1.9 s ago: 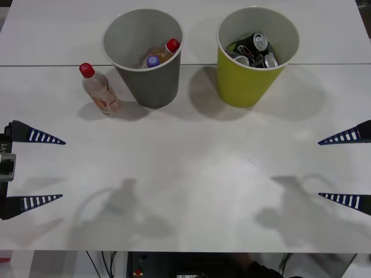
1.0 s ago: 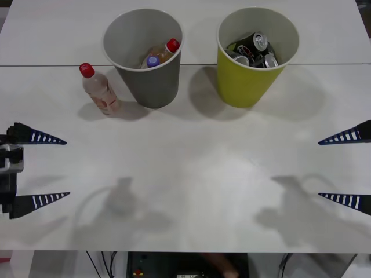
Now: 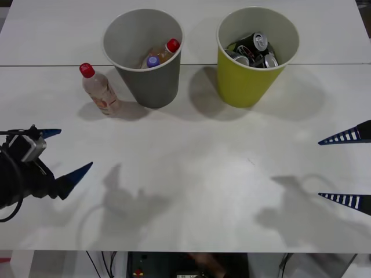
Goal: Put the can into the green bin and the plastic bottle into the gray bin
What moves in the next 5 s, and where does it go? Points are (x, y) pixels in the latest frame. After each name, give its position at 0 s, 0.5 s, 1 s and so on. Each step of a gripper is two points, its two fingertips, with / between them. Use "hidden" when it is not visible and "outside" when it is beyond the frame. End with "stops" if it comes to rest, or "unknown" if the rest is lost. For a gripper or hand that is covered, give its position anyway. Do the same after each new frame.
clear plastic bottle with red cap and peach label: (100, 90) (100, 90) (100, 90) (100, 90) (100, 90) (100, 90) (100, 89) (100, 89) (100, 86) (97, 85) (76, 97)
robot's left gripper: (89, 163)/(59, 134) (90, 144)/(55, 126) (93, 131)/(57, 121) (98, 119)/(63, 112) (105, 108)/(70, 102) (111, 101)/(78, 95) (115, 92)/(82, 86) (119, 88)/(88, 83) (107, 85)/(99, 84) (103, 86)/(95, 85) (84, 99)/(76, 96)

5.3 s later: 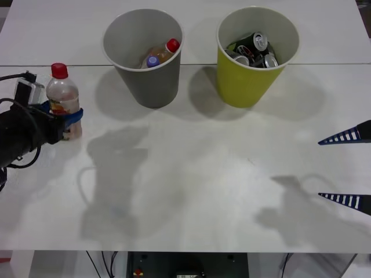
clear plastic bottle with red cap and peach label: (64, 104) (56, 103) (57, 73) (62, 38) (86, 8) (118, 1) (133, 18) (144, 40) (149, 50) stops
robot's left gripper: (75, 109)/(67, 105) (69, 112)/(62, 108) (71, 83)/(64, 79) (74, 47)/(68, 42) (99, 8)/(92, 4) outside outside (130, 10)/outside (94, 30)/(69, 11) (66, 73)/(46, 42) (50, 128)/(42, 87)

